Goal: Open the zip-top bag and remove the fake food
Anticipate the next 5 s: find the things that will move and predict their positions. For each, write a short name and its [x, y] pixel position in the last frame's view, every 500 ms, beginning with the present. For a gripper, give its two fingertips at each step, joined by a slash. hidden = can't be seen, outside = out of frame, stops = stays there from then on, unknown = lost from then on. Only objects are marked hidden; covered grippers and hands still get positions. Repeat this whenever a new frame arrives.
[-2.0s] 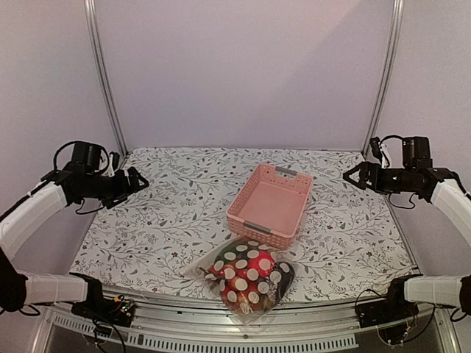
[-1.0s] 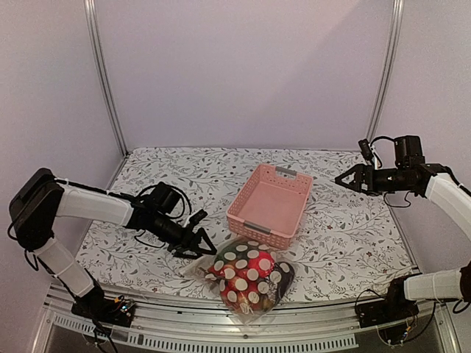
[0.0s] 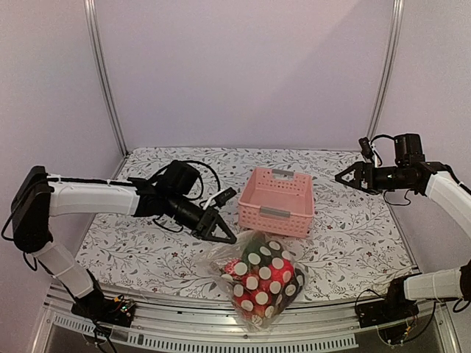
clear polka-dot zip-top bag of fake food: [256, 277] [247, 263] [216, 244] [201, 189] [197, 179] [218, 182] [209, 203] [199, 204] [198, 216] [197, 228] [199, 227]
pink plastic basket: [277, 201] [278, 199] [274, 209] [272, 204] [271, 203] [273, 204] [283, 209] [288, 212] stops
red-orange fake mango: [232, 267] [226, 256] [198, 241] [186, 191] [185, 180] [206, 182] [194, 203] [183, 206] [182, 214] [181, 222] [183, 219]
robot's left gripper: [235, 241]/[235, 241] [236, 224]/[236, 224] [214, 217]/[214, 217] [189, 152]/[189, 152] [193, 141]/[193, 141] [220, 154]/[220, 154] [211, 174]/[211, 174] [187, 188]/[187, 188] [186, 207]/[186, 207] [183, 200]/[183, 200] [185, 198]/[185, 198]
robot's right gripper: [336, 178]/[349, 183] [336, 178]/[350, 184] [336, 178]/[349, 184] [332, 166]/[345, 172] [322, 162]/[334, 167] [307, 176]/[319, 178] [283, 170]/[289, 161] [257, 183]/[257, 164] [236, 194]/[234, 182] [237, 205]/[233, 186] [237, 207]/[237, 200]

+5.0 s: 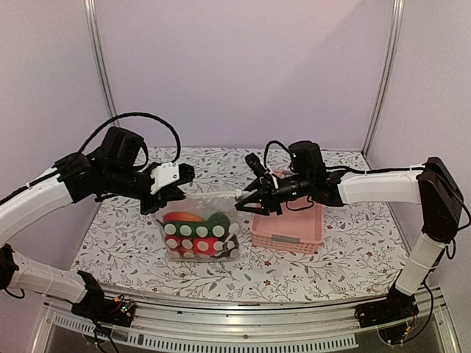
clear polka-dot zip-top bag of fake food: [199, 227] [200, 224] [198, 223] [200, 223] [200, 223] [202, 223] [205, 219] [209, 211] [210, 205] [214, 200] [216, 200]
red-orange fake mango: [183, 219] [185, 214] [185, 215] [186, 216] [187, 216] [189, 216] [190, 216] [193, 211] [196, 206] [201, 204] [203, 204]
robot's left gripper: [185, 198]/[185, 198] [184, 179]/[186, 189] [216, 166]/[217, 180] [233, 178]/[233, 187] [238, 187]/[238, 189] [222, 191]/[222, 192] [193, 189]/[194, 190] [174, 192]/[175, 192] [160, 198]/[162, 199] [161, 165]/[172, 175] [191, 171]/[205, 181]
robot's right gripper: [237, 207]/[237, 200] [236, 197]/[236, 197] [232, 195]/[232, 195] [232, 193]/[232, 193] [234, 194]/[234, 194] [239, 197]/[239, 196] [240, 187]/[240, 187] [242, 173]/[242, 173] [240, 163]/[240, 163] [238, 161]/[238, 161] [237, 165]/[237, 164]

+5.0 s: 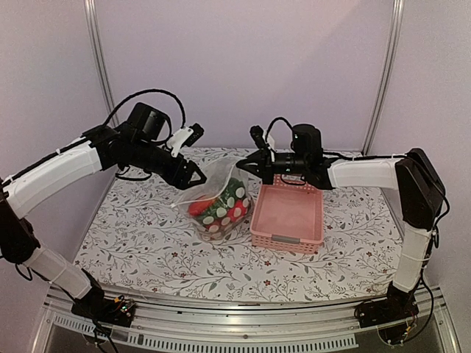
clear polka-dot zip-top bag of fake food: [216, 200] [215, 201] [204, 200] [184, 209] [193, 208] [197, 210] [200, 210] stops
red-orange fake mango: [203, 204] [201, 205] [191, 207] [178, 213] [188, 214] [193, 216] [197, 217] stops
robot's left gripper: [192, 172]/[206, 181] [202, 179]/[203, 179] [184, 171]/[184, 171] [182, 185]/[182, 185] [198, 183]/[198, 183] [207, 183]/[207, 183] [211, 184]/[211, 184] [212, 185]/[212, 185] stops
robot's right gripper: [237, 165]/[237, 164] [238, 168]/[238, 167] [212, 153]/[212, 152] [197, 171]/[199, 167] [230, 161]/[237, 160] [229, 184]/[235, 188] [218, 194]/[224, 200] [219, 196]/[228, 206] [223, 199]/[232, 207] [221, 197]/[225, 201] [223, 202]/[223, 202]

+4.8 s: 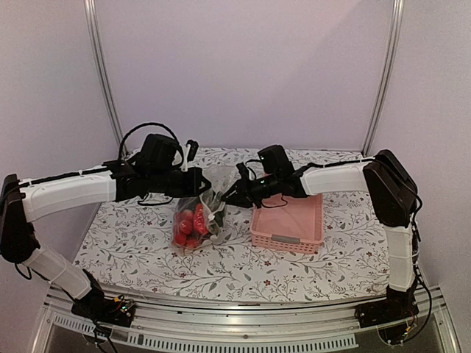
red-orange fake mango: [201, 218] [199, 219] [204, 221] [205, 223] [210, 221] [212, 218] [210, 217] [209, 220] [205, 220] stops
robot's left gripper: [211, 186]/[211, 186] [210, 190]/[210, 190] [206, 193]/[206, 193] [214, 200]/[214, 200] [220, 194]/[220, 194] [222, 188]/[222, 188] [215, 182]/[215, 182] [214, 187]/[214, 187] [213, 187]/[213, 187] [206, 188]/[206, 188] [206, 190]/[206, 190]
robot's right gripper: [222, 200]/[224, 202] [227, 197]/[227, 197] [253, 210]/[253, 210] [248, 194]/[258, 196] [230, 193]/[240, 198] [228, 194]/[237, 199] [222, 202]/[230, 206] [214, 212]/[225, 217] [203, 210]/[215, 217] [206, 209]/[216, 215] [211, 202]/[220, 206]

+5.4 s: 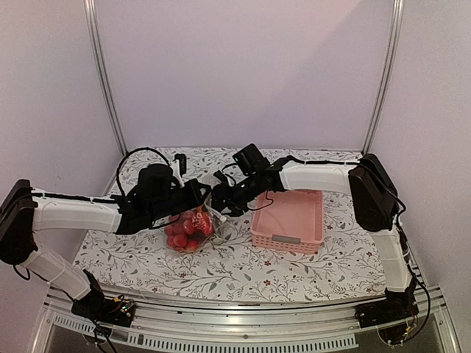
clear polka-dot zip-top bag of fake food: [197, 218] [198, 218] [203, 215] [209, 210] [212, 209] [215, 208] [215, 208] [217, 209] [218, 211] [217, 213] [215, 216]
red-orange fake mango: [204, 221] [209, 220] [219, 207] [231, 192] [260, 181] [283, 180] [273, 206] [269, 207] stops
robot's left gripper: [210, 188]/[210, 188] [212, 191]/[212, 191] [206, 190]/[206, 190] [204, 188]/[204, 188] [207, 191]/[207, 191] [212, 183]/[212, 183] [213, 184]/[213, 184] [217, 187]/[217, 187] [219, 190]/[219, 190] stops
robot's right gripper: [203, 211]/[215, 216] [201, 213]/[208, 217] [214, 204]/[221, 207] [227, 181]/[233, 185] [258, 150]/[263, 153] [279, 176]/[285, 179] [271, 194]/[285, 198] [260, 171]/[272, 175] [230, 187]/[239, 189] [225, 203]/[236, 203] [223, 209]/[236, 208]

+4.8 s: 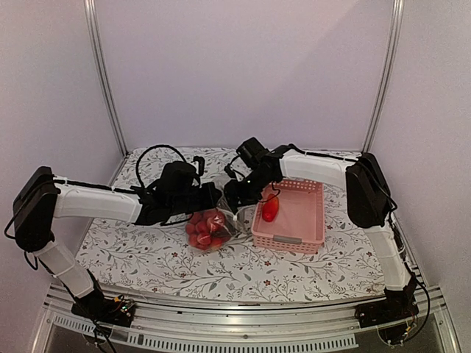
clear polka-dot zip-top bag of fake food: [216, 215] [215, 216] [214, 217] [213, 217] [212, 218] [209, 219] [210, 219] [206, 220] stops
robot's right gripper: [222, 206]/[235, 206] [226, 210]/[238, 209] [228, 210]/[232, 210] [227, 203]/[234, 204] [218, 209]/[229, 209] [217, 210]/[224, 210] [224, 204]/[227, 204] [216, 200]/[227, 203] [210, 193]/[220, 198] [204, 193]/[216, 201] [206, 200]/[214, 205]

